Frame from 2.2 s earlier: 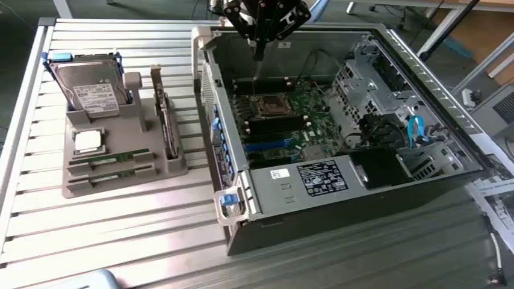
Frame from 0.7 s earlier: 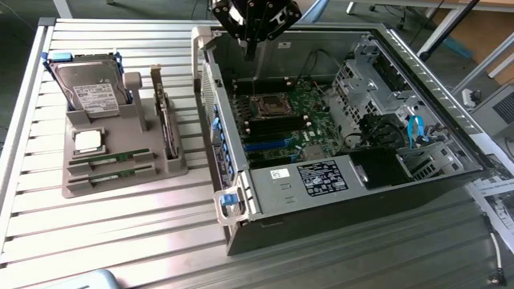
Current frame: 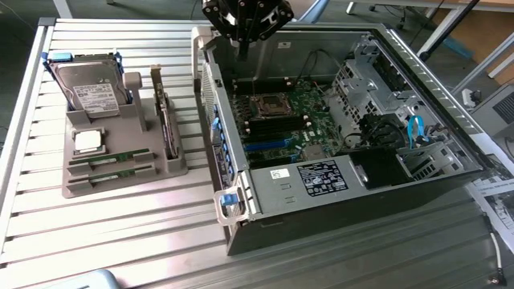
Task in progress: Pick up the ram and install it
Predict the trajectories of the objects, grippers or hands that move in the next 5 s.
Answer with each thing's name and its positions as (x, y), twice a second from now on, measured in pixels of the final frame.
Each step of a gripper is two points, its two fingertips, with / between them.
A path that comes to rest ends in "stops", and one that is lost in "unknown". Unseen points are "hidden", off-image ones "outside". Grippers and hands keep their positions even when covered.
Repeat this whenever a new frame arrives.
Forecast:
gripper: (221, 87)/(221, 87) (217, 87)/(217, 87) (215, 87)/(215, 87) (214, 87)/(214, 87) (211, 87)/(211, 87) (210, 87)/(209, 87) (209, 87)/(208, 87) (207, 87)/(207, 87) stops

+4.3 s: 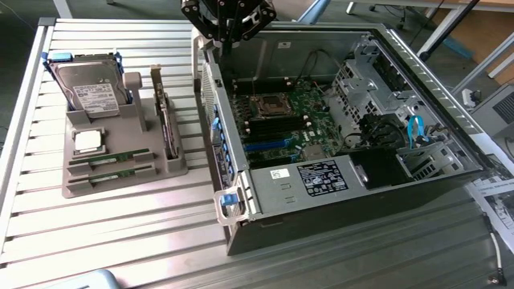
gripper: (206, 87)/(205, 87) (204, 87)/(204, 87) (203, 87)/(203, 87) (201, 87)/(200, 87) (199, 86)/(198, 86) (197, 86)/(197, 86) (195, 86)/(195, 86) (193, 86)/(193, 86) (191, 86)/(191, 86) (188, 86)/(188, 86) (185, 86)/(185, 86)

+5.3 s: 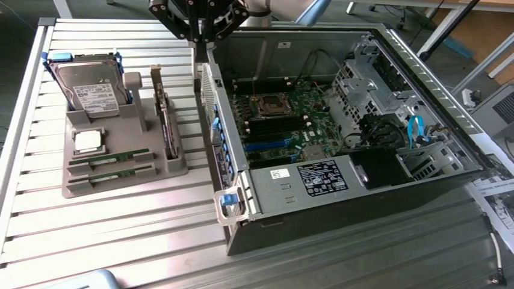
gripper: (183, 86)/(182, 86) (176, 86)/(176, 86) (173, 85)/(172, 85) (169, 85)/(169, 85) (165, 85)/(165, 85) (162, 85)/(162, 85) (159, 85)/(159, 85) (155, 85)/(155, 85) (149, 84)/(149, 84) (145, 84)/(145, 84) (141, 84)/(140, 84)

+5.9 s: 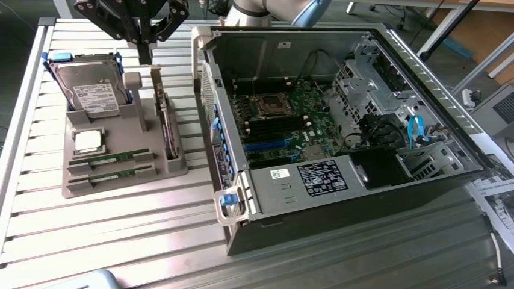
gripper: (133, 84)/(133, 84) (128, 84)/(128, 84) (123, 83)/(123, 83) (119, 83)/(119, 83) (114, 83)/(114, 83) (109, 83)/(109, 83) (105, 83)/(105, 83) (101, 82)/(101, 82) (97, 82)/(97, 82) (92, 82)/(92, 82) (87, 82)/(87, 82)

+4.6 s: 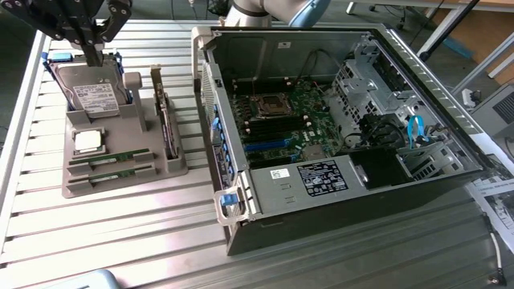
gripper: (90, 82)/(90, 82) (86, 82)/(86, 82) (82, 82)/(82, 82) (79, 82)/(79, 82) (78, 82)/(78, 82) (78, 83)/(77, 83) (77, 84)/(77, 84) (76, 85)/(76, 85) stops

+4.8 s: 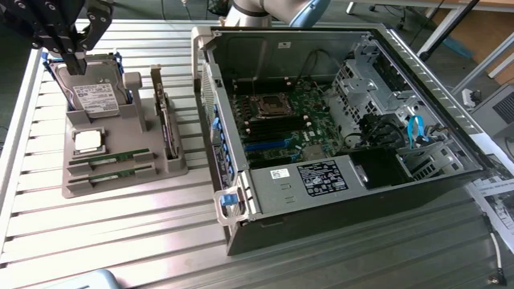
gripper: (74, 88)/(74, 88) (74, 88)/(74, 88) (74, 89)/(73, 89) (73, 90)/(73, 90) (73, 90)/(72, 90) (72, 91)/(72, 91) (72, 92)/(72, 92) (71, 93)/(71, 93) (71, 94)/(70, 94) (69, 95)/(69, 95) (68, 98)/(68, 98)

